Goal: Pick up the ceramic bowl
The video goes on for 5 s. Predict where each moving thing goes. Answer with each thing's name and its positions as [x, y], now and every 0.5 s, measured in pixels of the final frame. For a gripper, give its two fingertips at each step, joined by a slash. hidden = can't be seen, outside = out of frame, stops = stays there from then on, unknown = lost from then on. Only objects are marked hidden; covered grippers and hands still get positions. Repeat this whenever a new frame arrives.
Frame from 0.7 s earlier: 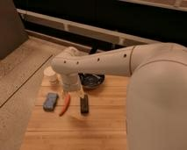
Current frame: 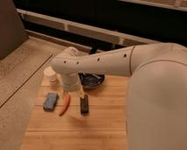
robot's right gripper: [65, 98]/[83, 97] [65, 98]/[83, 97] [65, 98]/[83, 97] [65, 98]/[83, 97] [65, 98]/[83, 97] [65, 98]/[84, 96] [66, 88]/[84, 88] [78, 84]/[95, 88] [82, 84]/[98, 89] [87, 83]/[103, 90] [100, 69]/[115, 78]

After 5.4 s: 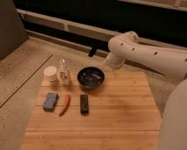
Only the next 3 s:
robot's right gripper: [102, 68]/[115, 78] [92, 72]/[106, 80] [93, 77]/[107, 84] [94, 81]/[107, 87] [93, 85]/[102, 89] [98, 86]/[100, 86] [103, 77]/[104, 77]

